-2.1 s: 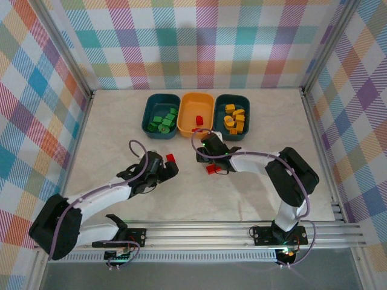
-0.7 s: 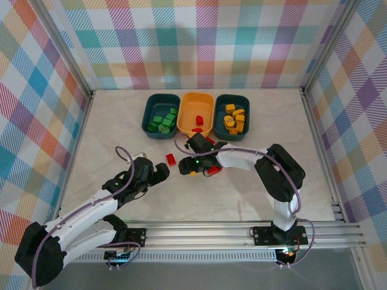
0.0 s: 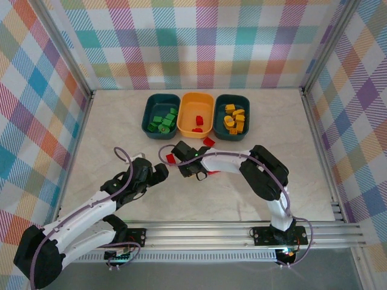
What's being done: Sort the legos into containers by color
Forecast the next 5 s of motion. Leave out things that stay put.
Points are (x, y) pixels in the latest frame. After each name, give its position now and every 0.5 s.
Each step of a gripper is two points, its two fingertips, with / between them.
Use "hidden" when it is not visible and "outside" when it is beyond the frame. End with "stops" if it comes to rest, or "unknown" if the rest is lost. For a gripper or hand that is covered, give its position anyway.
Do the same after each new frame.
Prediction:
small red lego brick: (171, 159) (171, 159) (171, 159) hidden hidden hidden hidden hidden (201, 115) stops
robot's left gripper: (146, 177)/(164, 170) (146, 178)/(164, 170) (155, 174)/(172, 167) (160, 167)/(179, 161) (165, 161)/(180, 158) (168, 161)/(174, 160) (178, 132)/(184, 131) (193, 116)/(201, 116) (187, 117)/(200, 115) (154, 149)/(173, 143) (139, 172)/(157, 163)
robot's right gripper: (186, 169)/(192, 166) (191, 157)/(196, 155) (226, 112)/(232, 113) (232, 113)/(243, 115) (228, 147)/(241, 149) (235, 146)/(248, 149) (235, 145)/(248, 148) (235, 146)/(248, 149) (232, 149)/(247, 152) (225, 151)/(241, 154) (226, 155)/(235, 157)

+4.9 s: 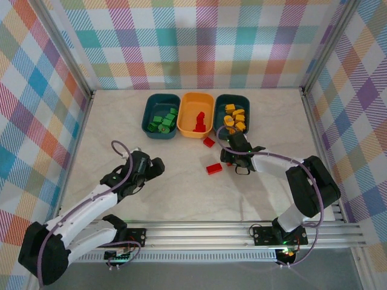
square red lego brick: (230, 161) (230, 161) (216, 144) (201, 127) (190, 121) (187, 121) stops
small red lego brick: (209, 142) (209, 142) (209, 142) (209, 142) (209, 142) hidden hidden hidden hidden hidden (195, 124)
robot's left gripper: (140, 172)/(158, 164) (138, 177)/(156, 168) (139, 190)/(156, 180) (139, 190)/(157, 180) (140, 189)/(158, 180) (143, 189)/(160, 180) (143, 189)/(161, 179) (143, 188)/(161, 179) (144, 188)/(161, 178) (146, 188)/(163, 178) (149, 188)/(165, 180)
robot's right gripper: (225, 155)/(236, 157) (227, 155)/(233, 156) (211, 124)/(217, 125) (194, 111)/(200, 111) (190, 110)/(201, 110) (203, 137)/(214, 134) (204, 145)/(216, 141) (204, 144)/(212, 141) (205, 150)/(210, 148) (194, 123)/(200, 121) (194, 116)/(203, 114)

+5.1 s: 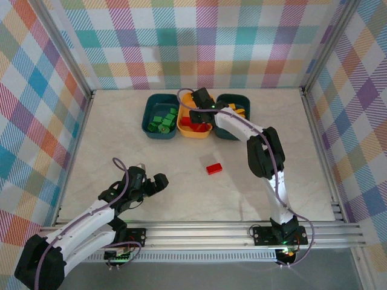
long red lego brick: (214, 169) (214, 169) hidden hidden hidden (201, 120) stops
robot's left gripper: (149, 189)/(165, 180) (151, 188)/(167, 180) (156, 186)/(173, 178) (156, 186)/(173, 177) (157, 184)/(174, 176) (151, 183)/(166, 175) (143, 178)/(159, 170) (140, 167)/(156, 156) (132, 154)/(151, 144) (127, 145)/(150, 143) (116, 153)/(137, 149)
robot's right gripper: (194, 117)/(204, 114) (204, 162)/(223, 158) (206, 173)/(222, 169) (206, 165)/(218, 161) (192, 115)/(204, 113) (193, 114)/(208, 113) (197, 109)/(217, 107) (193, 129)/(211, 123) (197, 135)/(215, 127) (209, 139)/(227, 129) (235, 144)/(257, 137)

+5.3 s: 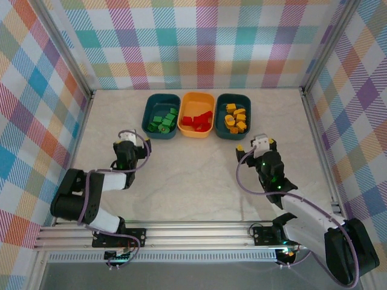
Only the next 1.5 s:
robot's right gripper: (241, 145)/(264, 139) (249, 148)/(270, 144) (256, 136)/(276, 135) (256, 137)/(275, 137)

